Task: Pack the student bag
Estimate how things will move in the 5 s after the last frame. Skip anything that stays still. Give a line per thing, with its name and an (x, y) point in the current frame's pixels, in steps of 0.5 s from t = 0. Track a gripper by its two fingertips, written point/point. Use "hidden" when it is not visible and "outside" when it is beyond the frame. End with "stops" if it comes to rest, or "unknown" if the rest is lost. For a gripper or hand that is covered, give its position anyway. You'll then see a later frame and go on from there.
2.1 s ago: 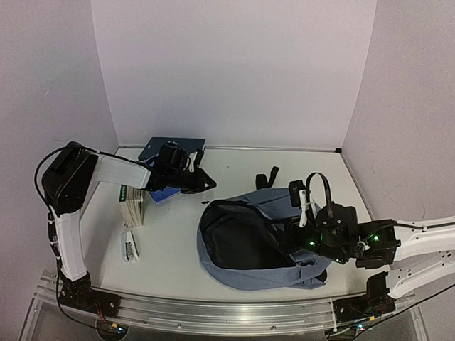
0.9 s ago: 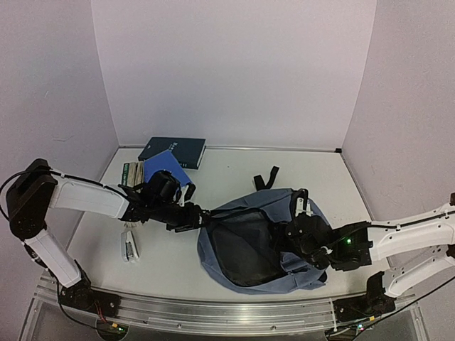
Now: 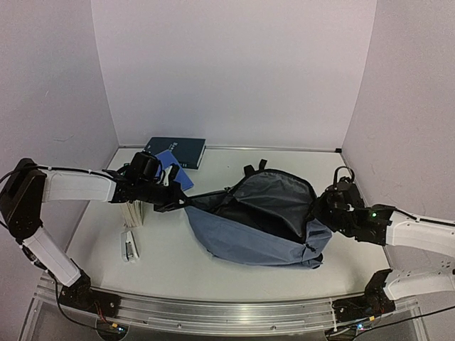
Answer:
blue ring binder: (166, 177) (166, 177) (166, 177) (166, 177) (166, 177) (166, 177) (166, 177) (164, 176) (161, 174) (160, 170) (173, 160)
robot's left gripper: (190, 203)/(190, 203) (201, 188)/(204, 187) (186, 168)/(200, 163) (172, 161)/(191, 157) (175, 157)/(195, 157) (177, 168)/(200, 173) (179, 176)/(202, 185) (175, 178)/(194, 188) (179, 179)/(185, 185) (183, 172)/(184, 173) (192, 138)/(193, 138)
robot's right gripper: (315, 204)/(316, 205) (307, 213)/(307, 213) (297, 222)/(299, 224) (287, 204)/(307, 214) (282, 194)/(308, 202) (276, 192)/(302, 199) (277, 199)/(302, 206) (277, 199)/(302, 205) (277, 198)/(302, 205) (277, 198)/(302, 205) (279, 191)/(303, 199)

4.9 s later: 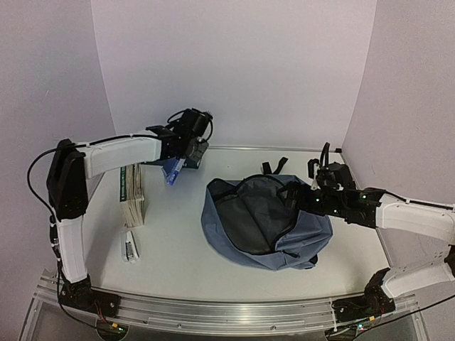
blue ring binder: (171, 160) (197, 163) (225, 167) (236, 166) (239, 171) (238, 190) (236, 210) (233, 226) (215, 209) (196, 192) (189, 183)
robot's left gripper: (192, 144)/(193, 144) (202, 125)/(202, 125) (208, 132)/(208, 132) (212, 122)/(212, 121) (199, 125)/(199, 123) (185, 167)/(199, 170) (207, 186)/(214, 193) (222, 204)/(224, 207) (206, 204)/(206, 204) (175, 167)/(175, 167) (173, 169)/(173, 169)
robot's right gripper: (279, 193)/(303, 200) (271, 186)/(292, 190) (260, 184)/(278, 192) (259, 175)/(271, 183) (274, 179)/(274, 179) (274, 192)/(274, 192) (271, 216)/(271, 216) (270, 222)/(270, 222) (266, 201)/(283, 200) (250, 213)/(266, 207) (258, 226)/(273, 218)

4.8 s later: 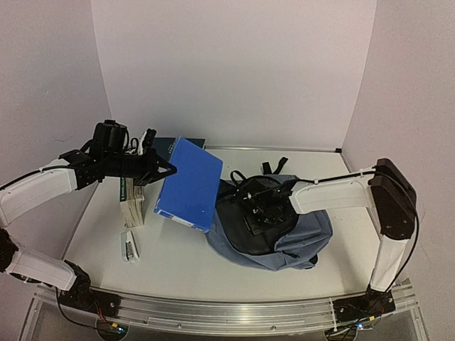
blue-grey backpack: (264, 222) (267, 222) (262, 220) (259, 220) (257, 221) stops
blue ring binder: (189, 185) (189, 181) (202, 194) (219, 213) (231, 213) (255, 210) (269, 211) (269, 220) stops
robot's left gripper: (175, 170)/(175, 170) (174, 167)/(174, 167) (188, 178)/(188, 178) (200, 204)/(200, 204) (214, 191)/(214, 191) (240, 193)/(240, 193) (250, 207)/(253, 206) (225, 194)/(243, 187) (140, 166)/(163, 154) (104, 183)/(122, 172) (112, 187)/(123, 181)
robot's right gripper: (251, 226)/(271, 217) (264, 221)/(266, 221) (263, 200)/(265, 200) (266, 199)/(267, 199) (262, 203)/(264, 203) stops

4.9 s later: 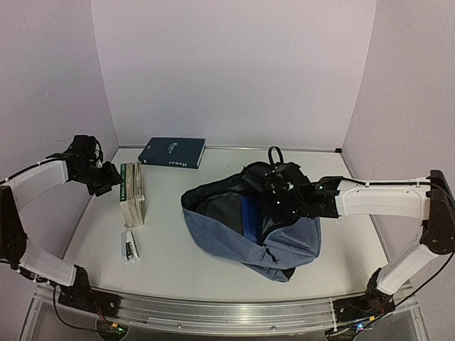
dark green Treehouse paperback: (127, 195) (127, 195) (125, 195) (122, 196) (118, 197) (110, 188) (139, 151) (195, 184) (226, 204) (244, 203) (252, 204)
robot's left gripper: (111, 188)/(122, 181) (114, 189)/(125, 183) (112, 189)/(122, 182) (108, 192)/(118, 184) (110, 199)/(120, 193) (103, 187)/(107, 184) (125, 140)/(128, 136) (192, 181)/(194, 177) (220, 207)/(223, 204) (240, 198)/(242, 194) (245, 209)/(254, 204)

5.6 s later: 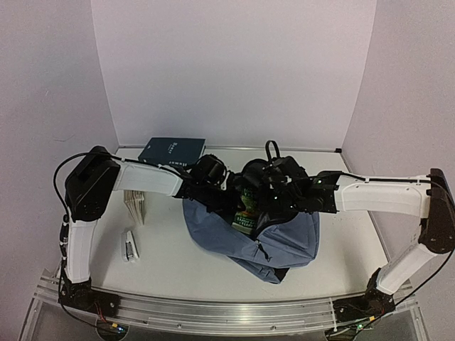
dark green Treehouse paperback: (253, 210) (263, 212) stops
lime green paperback: (135, 193) (135, 193) (135, 193) (135, 193) (135, 193) (135, 193) (135, 193) (134, 195) (172, 170) (222, 196) (235, 209)
robot's left gripper: (237, 212)/(245, 210) (245, 213)/(258, 211) (176, 167)/(204, 163) (127, 174)/(155, 173) (121, 182)/(148, 183) (118, 189)/(144, 188) (127, 186)/(137, 185) (126, 188)/(131, 188) (160, 166)/(163, 163) (213, 190)/(216, 187) (223, 202)/(226, 198)

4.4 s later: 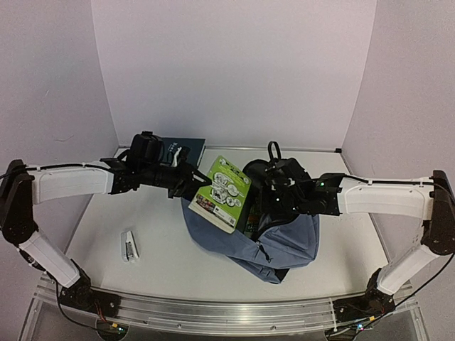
lime green paperback: (220, 194) (233, 209) (251, 204) (262, 207) (260, 213) (268, 216) stops
robot's left gripper: (207, 186)/(210, 182) (221, 202)/(224, 199) (242, 201)/(244, 197) (256, 210)/(261, 207) (246, 224)/(258, 221) (259, 227)/(267, 225) (231, 214)/(252, 214) (178, 167)/(203, 167) (183, 156)/(204, 164) (187, 159)/(203, 168) (181, 161)/(193, 168)

